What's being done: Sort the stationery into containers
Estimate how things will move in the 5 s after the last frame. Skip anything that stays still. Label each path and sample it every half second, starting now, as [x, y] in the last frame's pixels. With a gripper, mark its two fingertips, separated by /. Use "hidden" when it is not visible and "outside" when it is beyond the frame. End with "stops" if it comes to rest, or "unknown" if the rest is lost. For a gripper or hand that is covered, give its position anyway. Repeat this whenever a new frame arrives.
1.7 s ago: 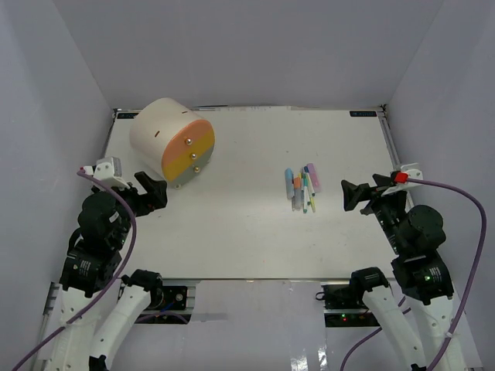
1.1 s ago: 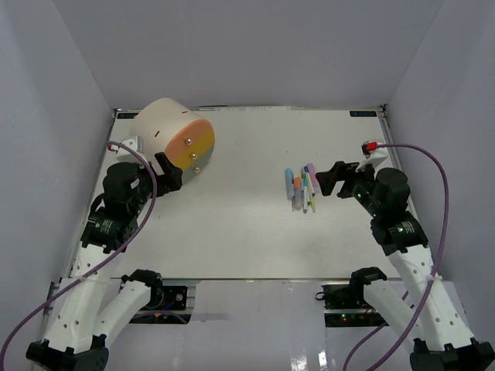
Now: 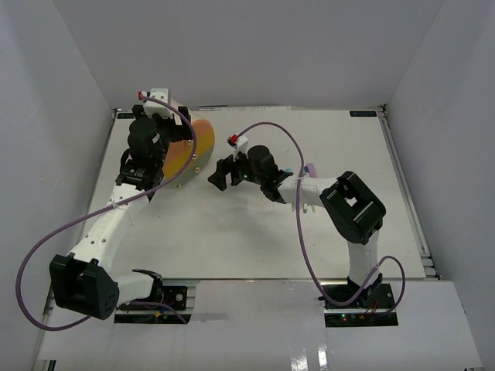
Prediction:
grey-green drawer: [190, 167] [190, 167] [190, 167] [190, 167] [190, 167] [191, 167] [194, 169] [198, 170] [202, 171] stops
robot's left gripper: [160, 113]/[188, 115] [165, 123]/[193, 125] [171, 126]/[197, 128] [172, 125]/[198, 126] stops
robot's right gripper: [208, 178]/[223, 168] [191, 171]/[201, 163] [191, 172]/[199, 166] [193, 170]/[201, 165] [194, 171]/[200, 167] [194, 169]/[198, 167] [203, 177]/[207, 175] [210, 183]/[214, 180] [220, 177]/[234, 167] [308, 163]/[325, 162] [315, 180]/[326, 180]

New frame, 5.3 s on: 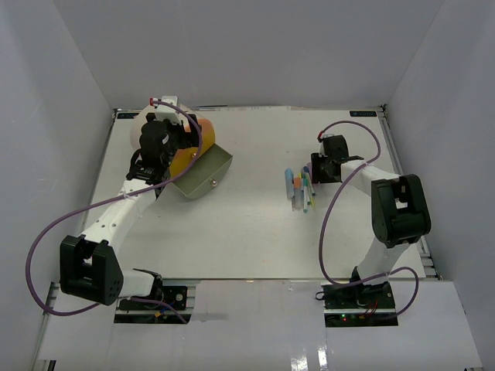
pink highlighter: [314, 177] [318, 174] [299, 157] [265, 151] [234, 160] [203, 168] stops
robot's right gripper: [314, 180]/[324, 180] [317, 182]/[324, 181] [315, 169]/[320, 169] [229, 157]/[235, 158] [203, 163]/[211, 165] [201, 161]/[219, 164] [256, 162]/[278, 159] [280, 185]/[297, 183] [284, 190]/[294, 189] [283, 189]/[291, 189] [284, 186]/[287, 186]

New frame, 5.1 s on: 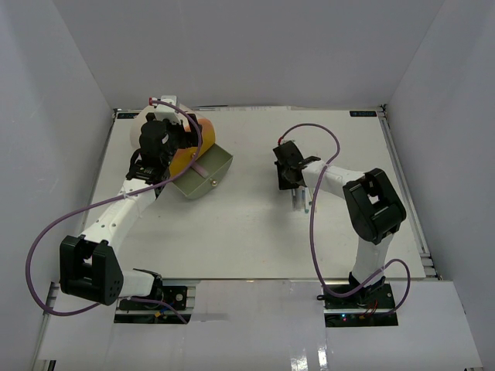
blue highlighter: hidden [244, 155] [214, 157] [199, 170] [194, 175] stops
robot's right gripper: [283, 186]/[286, 186] [244, 163]/[248, 163] [213, 162]/[216, 163] [198, 159]/[212, 162] [225, 166]/[243, 163] [260, 174]/[280, 168] [287, 186]/[299, 185] [293, 194]/[304, 194] [295, 196]/[302, 195] [294, 195]/[300, 195] [291, 194]/[298, 194]

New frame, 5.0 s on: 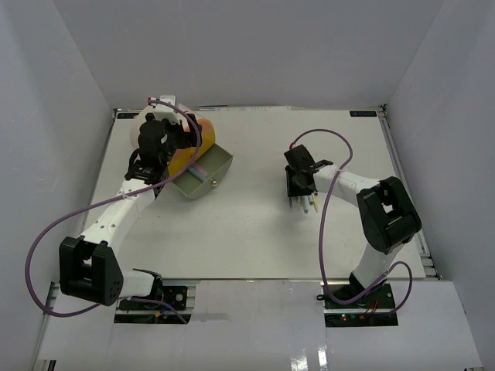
orange-capped highlighter: [295, 192] [295, 192] [292, 184] [265, 167] [218, 159] [203, 164] [201, 175] [201, 174] [200, 173] [197, 170] hidden
robot's right gripper: [291, 194]/[298, 194] [293, 194]/[296, 193] [294, 193]/[298, 193] [269, 168]/[272, 169] [214, 165]/[216, 166] [198, 159]/[206, 163] [214, 171]/[224, 169] [221, 187]/[228, 184] [210, 182]/[217, 178] [202, 176]/[209, 170] [196, 173]/[203, 166]

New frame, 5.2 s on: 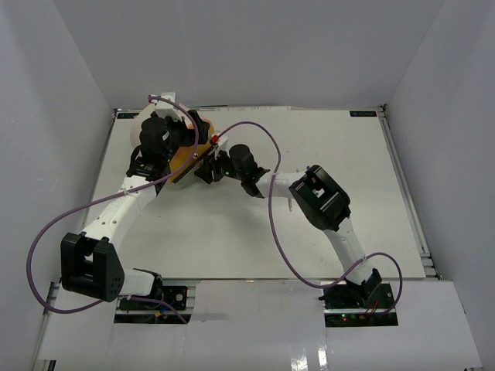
robot's left gripper: [185, 124]/[209, 124] [185, 124]/[209, 124] [185, 124]/[209, 125] [185, 125]/[209, 126] [181, 128]/[206, 130] [177, 126]/[203, 132] [184, 132]/[208, 139] [194, 132]/[216, 139] [187, 130]/[211, 136] [187, 132]/[211, 138] [198, 135]/[219, 142]
robot's right gripper: [195, 172]/[202, 166] [192, 171]/[199, 163] [189, 168]/[197, 160] [201, 166]/[210, 157] [222, 165]/[232, 152] [253, 192]/[264, 177] [267, 196]/[283, 179] [271, 195]/[289, 177] [273, 193]/[291, 176] [274, 195]/[294, 176] [275, 195]/[296, 177]

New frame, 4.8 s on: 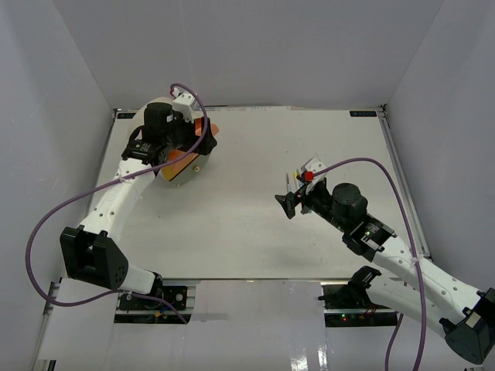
yellow-capped white marker: [298, 189] [298, 189] [298, 189] [298, 189] [298, 189] [298, 189] [294, 181] [284, 159] [277, 153] [276, 156] [270, 159]
robot's left gripper: [194, 136]/[216, 142] [202, 136]/[222, 142] [182, 119]/[207, 121] [151, 138]/[179, 136] [136, 138]/[165, 134] [136, 138]/[165, 134] [143, 137]/[172, 134] [218, 135]/[237, 136] [265, 148]/[284, 150] [276, 143]/[282, 143] [271, 144]/[273, 145]
robot's right gripper: [275, 195]/[295, 177] [276, 194]/[298, 176] [280, 193]/[303, 181] [291, 188]/[311, 185] [291, 189]/[300, 187] [293, 190]/[299, 189] [296, 189]/[298, 188] [285, 158]/[287, 157] [277, 159]/[278, 158] [275, 161]/[277, 160] [271, 168]/[288, 159]

